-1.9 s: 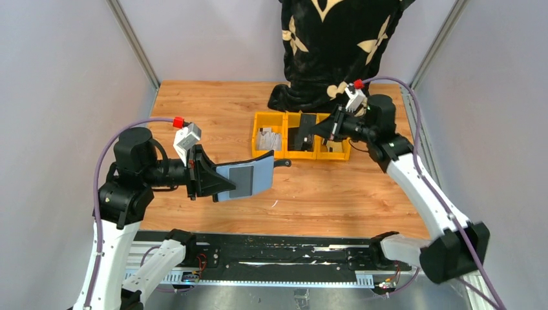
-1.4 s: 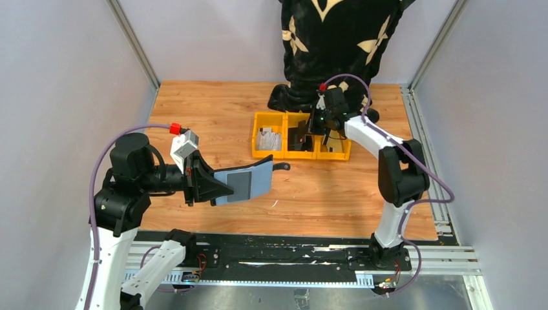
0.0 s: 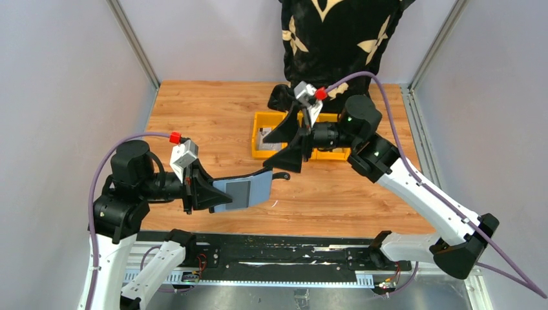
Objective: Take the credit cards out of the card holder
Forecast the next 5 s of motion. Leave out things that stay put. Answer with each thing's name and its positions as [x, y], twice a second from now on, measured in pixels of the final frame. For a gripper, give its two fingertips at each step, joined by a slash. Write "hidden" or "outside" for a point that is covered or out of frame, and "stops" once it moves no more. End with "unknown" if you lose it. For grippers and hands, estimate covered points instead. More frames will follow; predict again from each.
black card holder with blue sleeves: [242, 190] [242, 188] [241, 184] [238, 185] [235, 185] [237, 191] [236, 193] [235, 200] [235, 195] [242, 190] [242, 194]
gold credit card: hidden hidden hidden hidden [250, 189] [252, 194] [247, 195] [248, 202] stops
robot's left gripper: [233, 197]/[233, 198] [233, 197]/[233, 199] [231, 190]/[231, 193] [230, 195]/[231, 200] [221, 174]/[227, 186] [229, 192]/[229, 192] [227, 195]/[227, 196] [228, 201]/[229, 202] [225, 196]/[228, 213] [224, 195]/[224, 196] [225, 195]/[225, 195]
robot's right gripper: [263, 161]/[263, 140] [256, 195]/[253, 179] [249, 175]/[249, 175] [249, 175]/[249, 175] [244, 182]/[244, 182] [247, 187]/[246, 186] [257, 170]/[255, 146] [230, 199]/[227, 188] [237, 184]/[237, 184] [241, 181]/[241, 179] [236, 196]/[233, 186]

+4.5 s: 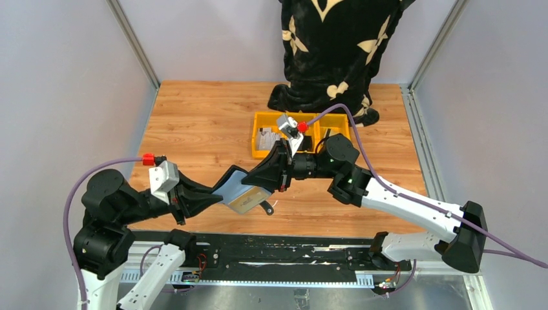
black card holder with blue sleeves: [242, 190] [242, 194] [242, 185] [243, 178] [242, 175] [241, 177] stops
gold credit card: [249, 200] [247, 202] [243, 196] [239, 192] [235, 189] [231, 189] [229, 193] [229, 190] [229, 187] stops
robot's left gripper: [223, 194]/[224, 196] [226, 195]/[226, 195] [221, 182]/[228, 212] [230, 176]/[236, 200] [233, 183]/[233, 183] [231, 190]/[231, 190] [225, 185]/[232, 204] [228, 193]/[230, 214] [229, 192]/[229, 195] [229, 185]/[230, 195] [229, 183]/[230, 185]
robot's right gripper: [241, 179]/[241, 179] [236, 194]/[233, 184] [230, 191]/[230, 191] [242, 175]/[242, 175] [245, 170]/[245, 166] [242, 171]/[242, 167] [244, 182]/[244, 181] [249, 179]/[249, 179] [252, 179]/[252, 179] [255, 182]/[255, 181] [257, 170]/[261, 158]

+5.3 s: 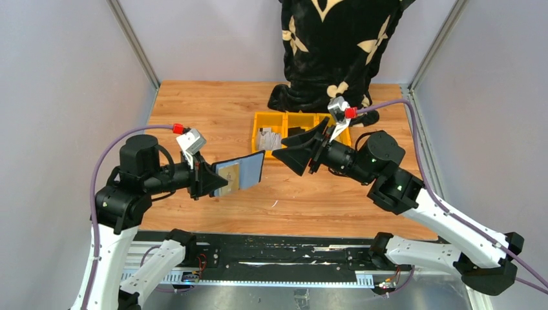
black card holder with blue sleeves: [238, 174] [242, 179] [241, 185] [241, 186] [242, 192] [243, 200] [243, 200] [237, 200] [241, 195] [244, 191] [240, 190]
gold credit card: [229, 179] [233, 184] [235, 188] [234, 190] [235, 196] [240, 204] [243, 205] [244, 205] [244, 200] [244, 196] [245, 194]
robot's left gripper: [227, 180]/[228, 181] [232, 185]/[232, 187] [233, 189]/[234, 190] [233, 190]/[233, 192] [235, 195]/[235, 202] [235, 205]/[234, 208] [235, 205]/[235, 207] [234, 204]/[234, 206] [234, 201]/[234, 203] [235, 194]/[235, 195] [236, 193]/[236, 194]
robot's right gripper: [272, 151]/[279, 141] [245, 185]/[248, 175] [243, 186]/[243, 181] [240, 183]/[241, 182] [242, 188]/[242, 188] [250, 196]/[250, 196] [254, 198]/[254, 198] [254, 202]/[252, 197] [254, 204]/[251, 196] [270, 203]/[267, 193] [257, 199]/[254, 191]

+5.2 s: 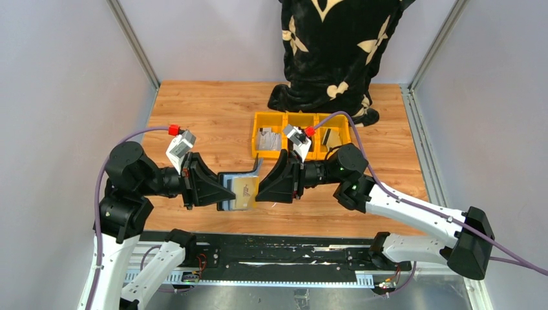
black card holder with blue sleeves: [239, 189] [243, 189] [246, 187] [246, 186] [246, 186] [245, 185] [241, 176] [237, 172] [240, 179] [244, 185] [245, 189]
gold credit card: [245, 194] [243, 192] [249, 190] [250, 190] [250, 189] [256, 188] [286, 161] [323, 135] [329, 135] [332, 139] hidden
robot's left gripper: [236, 193]/[236, 194] [235, 191]/[235, 192] [235, 191]/[235, 192] [235, 191]/[235, 192] [234, 190]/[234, 191] [234, 189]/[234, 190] [231, 182]/[231, 183] [227, 177]/[227, 179] [229, 183]/[230, 184] [231, 190]/[232, 191] [232, 194]/[232, 195]
robot's right gripper: [255, 198]/[253, 192] [251, 196]/[251, 194] [255, 194]/[255, 194] [256, 197]/[254, 192] [251, 193]/[251, 193] [262, 193]/[262, 193] [292, 167]/[292, 167] [330, 134]/[330, 134] [329, 130]/[329, 130] [324, 122]/[336, 123] [270, 170]/[270, 150]

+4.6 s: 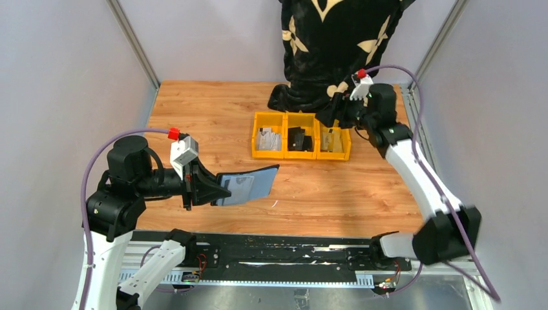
black card holder with blue sleeves: [245, 186] [245, 190] [244, 192] [244, 191] [244, 191] [239, 186] [226, 181] [222, 181] [218, 180] [220, 184] [223, 189]
robot's left gripper: [232, 191]/[232, 192] [232, 195]/[232, 196] [232, 197]/[232, 198] [230, 196]/[231, 199] [231, 198]/[231, 205] [224, 181]/[230, 211] [217, 170]/[231, 196] [213, 168]/[229, 194] [210, 167]/[226, 191] [207, 169]/[223, 194] [210, 174]/[224, 205]
robot's right gripper: [315, 116]/[330, 115] [266, 181]/[263, 159] [253, 191]/[252, 186] [250, 183]/[250, 183] [250, 182]/[250, 182] [245, 177]/[245, 177] [221, 171]/[221, 171] [218, 171]/[218, 171] [215, 171]/[215, 171] [224, 172]/[224, 172] [224, 183]/[224, 183]

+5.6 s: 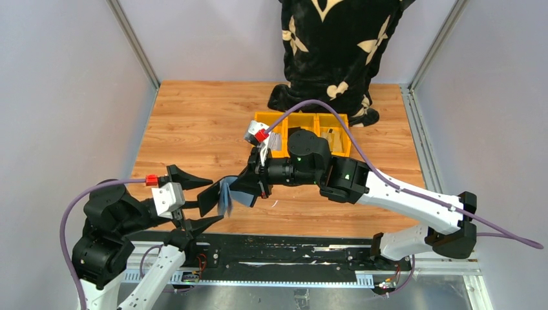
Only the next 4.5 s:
black card holder with blue sleeves: [227, 194] [224, 190] [216, 185] stops
robot's left gripper: [213, 181]/[224, 215] [212, 174]/[225, 207] [207, 170]/[224, 199] [211, 170]/[227, 200] [208, 169]/[224, 198] [207, 172]/[223, 202] [212, 172]/[226, 202] [207, 170]/[223, 198] [206, 172]/[222, 202] [210, 172]/[225, 203]
robot's right gripper: [229, 186]/[229, 186] [221, 183]/[221, 183] [214, 175]/[214, 175] [214, 174]/[214, 174] [216, 174]/[216, 174] stops

